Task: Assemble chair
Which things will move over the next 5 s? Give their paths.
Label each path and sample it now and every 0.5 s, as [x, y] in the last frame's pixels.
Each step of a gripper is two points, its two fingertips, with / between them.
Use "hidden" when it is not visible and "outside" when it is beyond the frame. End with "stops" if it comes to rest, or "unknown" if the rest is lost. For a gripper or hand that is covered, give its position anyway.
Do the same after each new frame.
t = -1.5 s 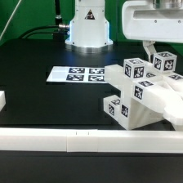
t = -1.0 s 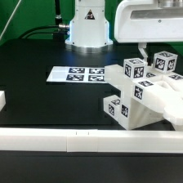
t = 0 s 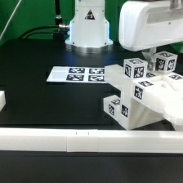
white cube nut with tags: [165, 62] [166, 62] [167, 62] [168, 62] [169, 63] [170, 63] stops
white chair assembly: [149, 95] [149, 94] [149, 92] [150, 91] [151, 91] [152, 91] stops
gripper: [155, 69]/[180, 63] [162, 68]/[174, 65] [161, 67]/[175, 66] [161, 67]/[176, 67] [160, 67]/[175, 67] [157, 66]/[181, 68] [155, 65]/outside [154, 64]/outside [151, 64]/outside [155, 66]/outside [157, 67]/outside

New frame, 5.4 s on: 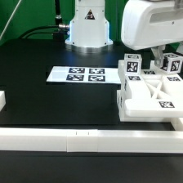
white cube nut with tags: [171, 63] [168, 63] [168, 62] [167, 62] [167, 62] [167, 62] [167, 62] [167, 62] [167, 62] [168, 62] [166, 61]
white chair assembly: [154, 90] [152, 90] [152, 90] [152, 88] stops
gripper: [164, 65]/[175, 63] [160, 64]/[174, 63] [160, 63]/[176, 63] [163, 62]/[176, 64] [166, 61]/[175, 65] [157, 61]/outside [153, 60]/outside [153, 62]/outside [159, 63]/[179, 61] [162, 62]/[176, 61] [160, 62]/[175, 62]

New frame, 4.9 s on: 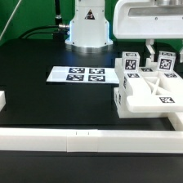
gripper: [159, 62]/[175, 62] [161, 61]/[176, 62] [161, 60]/[171, 62] [157, 59]/[176, 63] [152, 61]/[181, 63] [150, 62]/outside [155, 62]/[178, 60] [157, 62]/[172, 61] [158, 62]/[173, 61] [159, 61]/[172, 62] [161, 61]/[169, 63]

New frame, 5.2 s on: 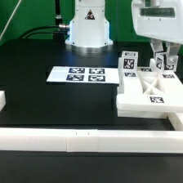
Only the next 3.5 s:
white cube nut with tags: [166, 62] [166, 62] [166, 62] [167, 62] [166, 62] [164, 63] [158, 62] [154, 61]
white chair assembly: [150, 87] [150, 87] [150, 87] [150, 87] [149, 87] [144, 87] [135, 85] [130, 85]
gripper: [161, 61]/[169, 63] [154, 60]/[179, 64] [149, 60]/outside [150, 61]/outside [159, 61]/[174, 60] [157, 62]/[172, 61] [152, 62]/[167, 62] [146, 60]/[169, 61]

